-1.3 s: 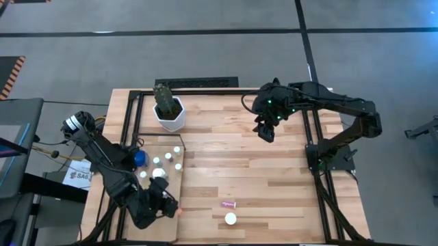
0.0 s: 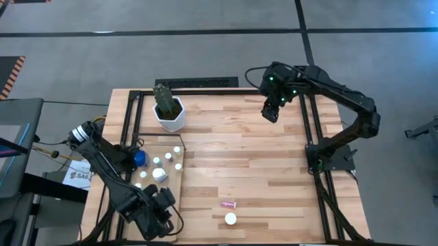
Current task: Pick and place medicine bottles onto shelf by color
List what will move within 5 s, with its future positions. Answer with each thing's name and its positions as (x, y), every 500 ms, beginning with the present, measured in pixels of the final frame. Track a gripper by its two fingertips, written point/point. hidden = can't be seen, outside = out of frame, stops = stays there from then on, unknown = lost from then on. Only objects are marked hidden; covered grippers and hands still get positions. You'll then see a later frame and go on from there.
robot's left gripper: (168, 212)/(170, 216) (166, 206)/(168, 210) (162, 206)/(164, 211) (163, 210)/(164, 214) (163, 210)/(165, 214) (162, 210)/(163, 214) (161, 209)/(163, 214) (156, 206)/(161, 214) (168, 205)/(172, 214) (203, 199)/(204, 209) (228, 203)/(225, 218)
robot's right gripper: (261, 113)/(265, 105) (256, 111)/(260, 103) (249, 106)/(253, 97) stops

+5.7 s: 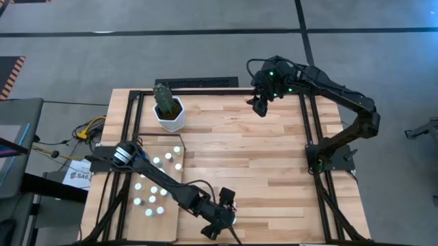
orange bottle with white cap: (231, 218) hidden hidden hidden hidden (145, 220) (135, 220) (138, 221) stops
robot's left gripper: (235, 211)/(229, 226) (236, 212)/(230, 226) (234, 214)/(231, 223) (228, 206)/(224, 215) (196, 209)/(192, 219) (149, 214)/(144, 224) (139, 215)/(134, 226) (142, 216)/(137, 226) stops

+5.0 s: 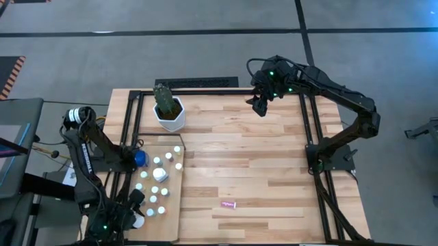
robot's left gripper: (144, 216)/(138, 226) (143, 217)/(136, 225) (144, 215)/(136, 225) (145, 214)/(137, 226) (147, 209)/(139, 222) (178, 180)/(175, 195) (211, 165)/(212, 180) (222, 164)/(225, 177) (220, 173)/(221, 186) (212, 191)/(212, 203) (200, 204)/(199, 216)
robot's right gripper: (246, 103)/(250, 94) (246, 103)/(250, 94) (246, 103)/(250, 94) (246, 103)/(250, 94) (246, 103)/(250, 94) (246, 103)/(250, 94) (246, 103)/(250, 94) (234, 96)/(239, 89) (245, 134)/(249, 127) (235, 180)/(236, 170) (234, 197)/(235, 186)

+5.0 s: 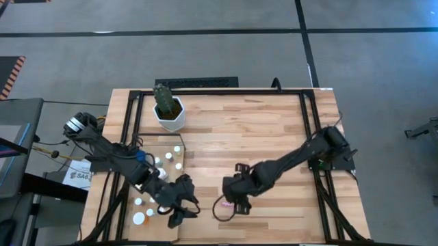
pink bottle with white cap: (229, 204) hidden hidden hidden (231, 201) hidden (250, 169) (246, 158) (244, 152) stops
robot's left gripper: (200, 204)/(199, 216) (189, 203)/(189, 216) (190, 201)/(190, 214) (190, 199)/(191, 212) (191, 196)/(193, 209) (204, 179)/(207, 191) (229, 154)/(230, 166) (239, 146)/(240, 154) (242, 148)/(242, 154) (241, 152)/(242, 156) (241, 154)/(241, 156)
robot's right gripper: (234, 197)/(235, 186) (227, 209)/(228, 198) (230, 210)/(231, 200) (232, 206)/(234, 197) (233, 205)/(234, 199) (249, 194)/(250, 188) (251, 173)/(252, 169) (249, 156)/(250, 152) (248, 157)/(248, 152) (246, 158)/(247, 152) (247, 161)/(247, 154)

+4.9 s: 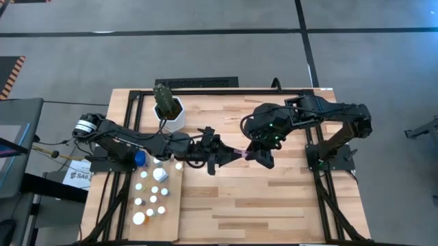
pink bottle with white cap: (243, 153) (242, 148) (240, 140) (236, 134) (236, 135) (236, 134) (236, 134) (237, 138) (238, 144) (239, 150) (242, 149)
robot's left gripper: (241, 153)/(241, 156) (241, 153)/(241, 156) (238, 137)/(237, 139) (235, 134)/(233, 136) (234, 135)/(233, 137) (234, 136)/(233, 138) (235, 135)/(233, 138) (242, 144)/(240, 156) (239, 145)/(241, 157) (240, 144)/(243, 157) (243, 155)/(243, 158)
robot's right gripper: (246, 160)/(247, 154) (254, 160)/(255, 150) (264, 134)/(265, 118) (245, 141)/(244, 124) (240, 141)/(239, 123) (240, 139)/(240, 126) (240, 137)/(240, 128) (248, 138)/(247, 130) (253, 149)/(254, 142) (241, 152)/(243, 146) (240, 157)/(242, 150)

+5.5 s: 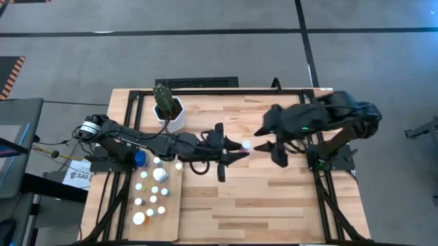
pink bottle with white cap: (246, 147) (241, 151) (236, 155) (233, 156) (232, 156) (234, 155) (237, 153) (241, 153) stops
robot's left gripper: (248, 150)/(248, 154) (245, 144)/(245, 149) (244, 156)/(244, 162) (242, 155)/(241, 160) (241, 155)/(241, 160) (241, 153)/(241, 160) (244, 146)/(243, 161) (247, 148)/(247, 164) (247, 143)/(248, 158) (248, 145)/(248, 158) (248, 150)/(248, 154)
robot's right gripper: (254, 152)/(255, 138) (261, 149)/(264, 131) (244, 162)/(243, 144) (235, 168)/(234, 150) (235, 163)/(234, 152) (235, 161)/(235, 153) (242, 157)/(241, 150) (248, 156)/(247, 149) (247, 157)/(246, 149) (245, 156)/(245, 148) (245, 154)/(245, 146)

